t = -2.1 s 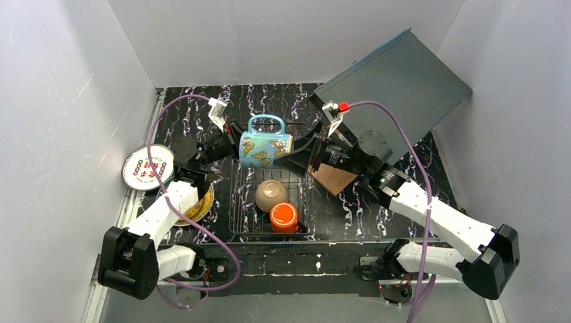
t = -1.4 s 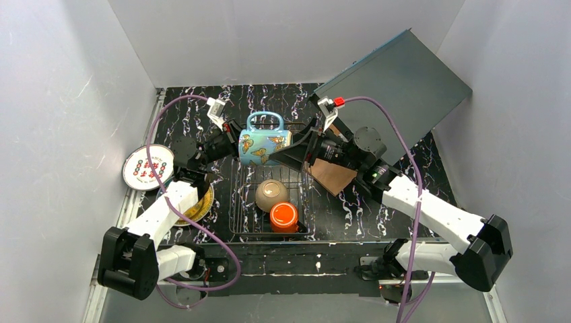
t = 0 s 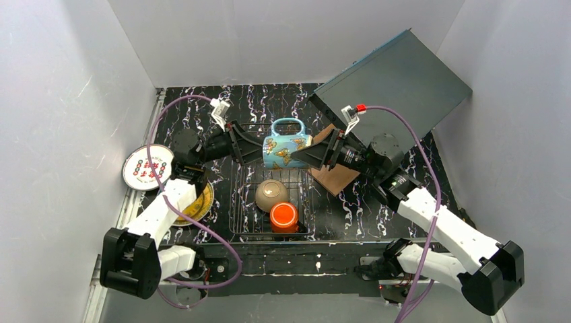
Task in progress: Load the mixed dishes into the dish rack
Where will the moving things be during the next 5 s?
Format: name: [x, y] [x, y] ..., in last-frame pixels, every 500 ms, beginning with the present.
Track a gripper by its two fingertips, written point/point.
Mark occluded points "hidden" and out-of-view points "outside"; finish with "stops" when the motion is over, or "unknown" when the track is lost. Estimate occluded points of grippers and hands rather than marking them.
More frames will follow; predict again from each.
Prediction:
blue butterfly mug: [286, 149] [289, 154] [274, 179] [261, 195] [257, 200] [255, 210] [255, 215] stops
robot's left gripper: [268, 144]/[270, 155] [251, 136]/[260, 148] [192, 136]/[218, 133] [185, 141]/[212, 136] stops
robot's right gripper: [292, 152]/[299, 151] [295, 158]/[304, 156] [273, 183]/[287, 181] [258, 200]/[280, 197] [250, 201]/[276, 196] [242, 209]/[268, 199] [244, 216]/[269, 202] [245, 218]/[269, 204] stops

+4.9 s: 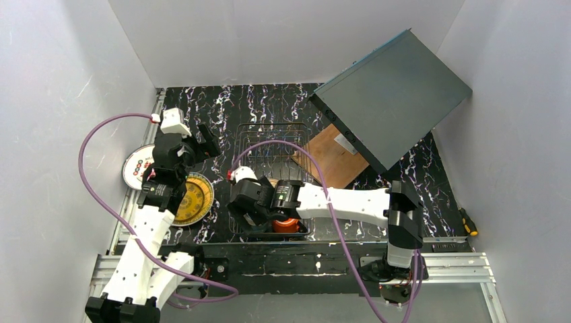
robot's left gripper: [189, 141]/[216, 137] [201, 160]/[225, 155] [226, 204]/[242, 200] [235, 206]/[246, 201] [240, 214]/[250, 209] [242, 216]/[253, 211] [243, 215]/[254, 211] [244, 214]/[255, 210] [242, 213]/[253, 209] [241, 213]/[252, 208] [228, 204]/[248, 199]
robot's right gripper: [245, 223]/[267, 205] [247, 226]/[267, 207] [247, 225]/[266, 205] [247, 226]/[266, 205] [247, 226]/[265, 205] [248, 226]/[266, 205] [249, 225]/[267, 204] [251, 226]/[267, 203] [249, 222]/[263, 198] [234, 197]/[251, 172] [260, 199]/[280, 179]

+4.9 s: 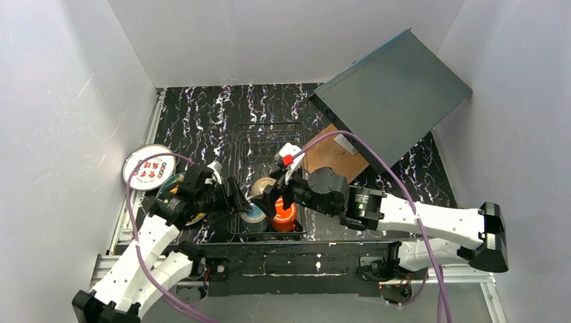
white plate with red pattern: [148, 167] [148, 167] [148, 167] [148, 167] [148, 169] [147, 171] [143, 175] [162, 164] [178, 158] [213, 153] [252, 148]
robot's left gripper: [235, 214]/[252, 209] [205, 194]/[229, 186] [177, 190]/[205, 180] [170, 161]/[191, 156] [169, 164]/[181, 163] [170, 167]/[176, 166] [169, 166]/[169, 166] [194, 149]/[195, 149] [206, 142]/[206, 142] [210, 135]/[211, 135] [230, 127]/[230, 127]
robot's right gripper: [251, 198]/[270, 174] [264, 199]/[284, 181] [264, 205]/[283, 187] [271, 203]/[291, 184] [279, 196]/[299, 177] [276, 199]/[296, 181] [275, 199]/[294, 182] [267, 196]/[287, 179] [259, 190]/[281, 176] [259, 178]/[284, 167] [248, 172]/[275, 155]

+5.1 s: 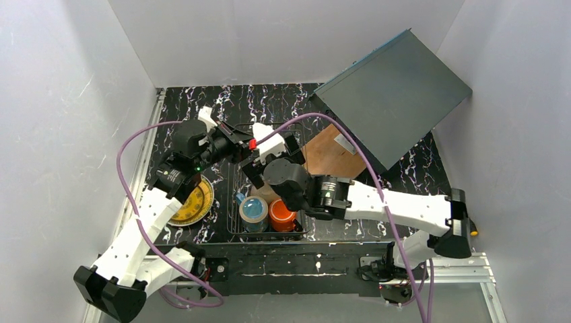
white plate with red pattern: [263, 146] [265, 149] [268, 151] [280, 156] [287, 159] [286, 161] [294, 158] stops
robot's left gripper: [263, 140]/[263, 140] [267, 144]/[268, 143] [265, 145]/[265, 145] [229, 144]/[249, 134] [166, 134]/[199, 129] [167, 144]/[199, 141] [171, 143]/[202, 141] [174, 143]/[205, 141] [174, 143]/[205, 141] [176, 144]/[207, 142] [182, 162]/[210, 156]
robot's right gripper: [254, 163]/[282, 146] [273, 158]/[288, 148] [280, 152]/[283, 150] [292, 153]/[295, 151] [305, 145]/[308, 144] [306, 153]/[309, 152] [303, 153]/[306, 152] [295, 153]/[310, 152] [288, 152]/[315, 148] [281, 155]/[309, 148] [283, 161]/[311, 152]

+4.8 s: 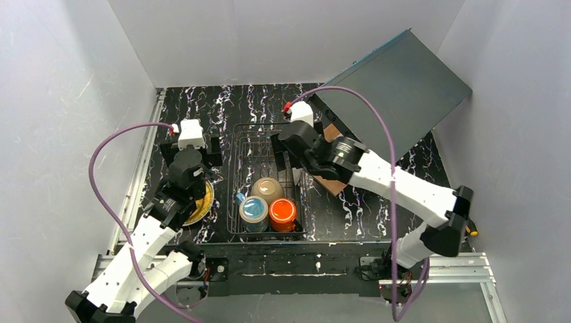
robot's left gripper: [179, 145]/[210, 144] [181, 188]/[208, 179] [196, 204]/[211, 200] [193, 202]/[208, 198] [197, 198]/[202, 198] [200, 192]/[200, 192] [177, 196]/[191, 192] [152, 206]/[169, 194] [155, 207]/[172, 193] [165, 204]/[176, 194] [169, 198]/[185, 188]
robot's right gripper: [280, 156]/[308, 148] [288, 169]/[315, 159] [296, 173]/[322, 163] [304, 174]/[330, 163] [309, 171]/[335, 161] [308, 171]/[334, 161] [307, 173]/[332, 162] [299, 173]/[324, 160] stops

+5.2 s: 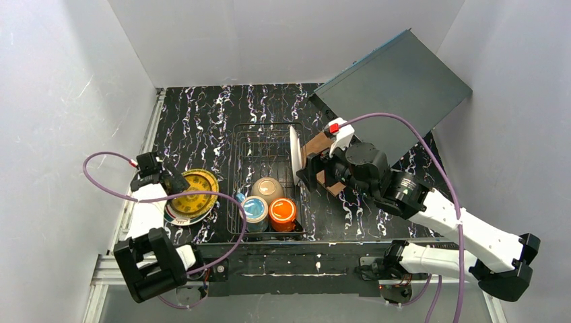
yellow patterned plate: [194, 193] [193, 194] [193, 194] [193, 194] [192, 194] [190, 196] stops
robot's left gripper: [169, 199]/[185, 189] [177, 196]/[190, 187] [185, 185]/[200, 176] [192, 180]/[204, 176] [195, 182]/[201, 180] [198, 186]/[200, 185] [190, 191]/[198, 189] [146, 203]/[160, 187] [154, 222]/[161, 204] [157, 222]/[162, 208] [157, 216]/[161, 204]
robot's right gripper: [297, 172]/[321, 158] [256, 172]/[278, 160] [259, 170]/[281, 159] [262, 172]/[284, 161] [265, 172]/[288, 161] [267, 173]/[290, 162] [268, 173]/[291, 162] [268, 177]/[290, 165] [270, 182]/[291, 168] stops

